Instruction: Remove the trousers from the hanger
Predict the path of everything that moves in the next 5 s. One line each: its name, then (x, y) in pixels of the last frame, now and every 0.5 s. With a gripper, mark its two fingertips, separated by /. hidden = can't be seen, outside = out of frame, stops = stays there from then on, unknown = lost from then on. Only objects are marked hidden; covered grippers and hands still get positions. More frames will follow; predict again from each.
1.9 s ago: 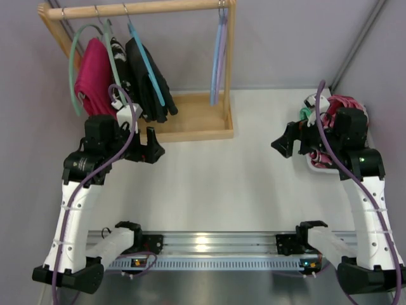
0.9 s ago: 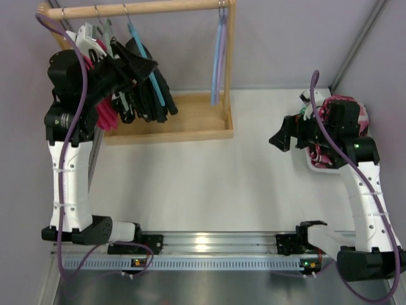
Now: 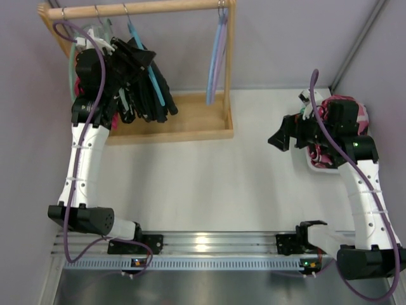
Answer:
black trousers: (150, 83) (150, 81) (150, 80) (150, 77) (151, 76) (153, 77) (159, 85) (159, 97) stops
turquoise blue hanger: (145, 62) (144, 62) (145, 61) (143, 61) (142, 59) (142, 59) (144, 70) (145, 84) (144, 86) stops
robot's left gripper: (146, 60)/(154, 54) (145, 50)/(147, 47) (147, 49)/(149, 44) (152, 50)/(154, 46) (155, 45)/(155, 44) (155, 35)/(155, 34) (158, 54)/(158, 53) (159, 70)/(159, 69) (157, 70)/(156, 69) stops
robot's right gripper: (269, 140)/(287, 135) (269, 140)/(287, 135) (268, 141)/(286, 137) (268, 141)/(285, 136) (267, 138)/(284, 133) (266, 130)/(281, 125) (266, 121)/(282, 114) (236, 122)/(254, 104) (168, 139)/(186, 117) (150, 120)/(169, 98) (148, 124)/(163, 105)

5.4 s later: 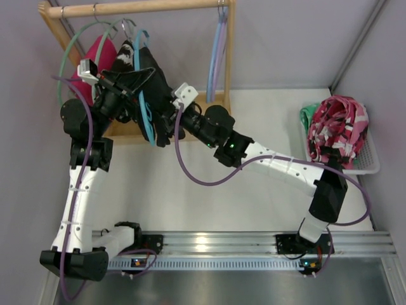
black trousers: (158, 97) (159, 98) (166, 104) (176, 105) (187, 86) (217, 56) (315, 70) (378, 140) (376, 166) (367, 152) (354, 135)
turquoise blue hanger: (141, 86) (141, 87) (144, 96) (148, 109) (150, 118) (152, 126) (153, 129) (154, 130) (154, 132) stops
robot's left gripper: (155, 70)/(154, 69) (154, 69)/(153, 68) (157, 82)/(157, 81) (161, 95)/(161, 94) (163, 102)/(163, 101) (165, 114)/(165, 114) (167, 118)/(167, 117) (168, 119)/(168, 118) (169, 120)/(169, 120) stops
robot's right gripper: (155, 109)/(166, 98) (156, 96)/(158, 94) (163, 96)/(165, 94) (179, 88)/(182, 86) (190, 75)/(192, 74) (232, 17)/(235, 16) (340, 21)/(344, 21) outside outside (394, 133)/(397, 134) (368, 108)/(370, 108)

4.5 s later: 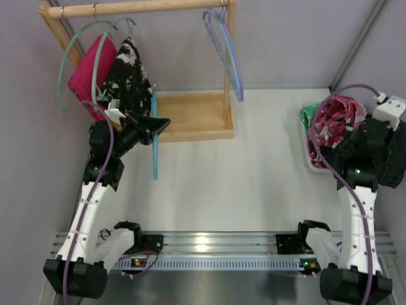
black trousers: (367, 151) (353, 134) (347, 134) (345, 134) (347, 132) (348, 131) (348, 131) (347, 132) stops
turquoise blue hanger: (155, 132) (155, 133) (155, 133) (154, 122) (165, 92) (176, 64) (190, 56) (200, 55) (206, 56) (200, 55) (206, 54)
robot's left gripper: (169, 121)/(170, 120) (171, 123)/(171, 122) (171, 124)/(171, 123) (171, 124)/(171, 123) (179, 85)/(179, 85) (193, 50)/(193, 50) (206, 44)/(206, 43) (217, 45)/(217, 44) (217, 47)/(220, 42) (203, 48)/(209, 42) (179, 67)/(188, 59)
robot's right gripper: (396, 131)/(399, 132) (362, 107)/(365, 108) (343, 114)/(349, 116) (330, 115)/(357, 119) (323, 104)/(352, 105) (316, 108)/(343, 109) (315, 109)/(342, 110) (315, 112)/(341, 114) (314, 113)/(340, 115) stops

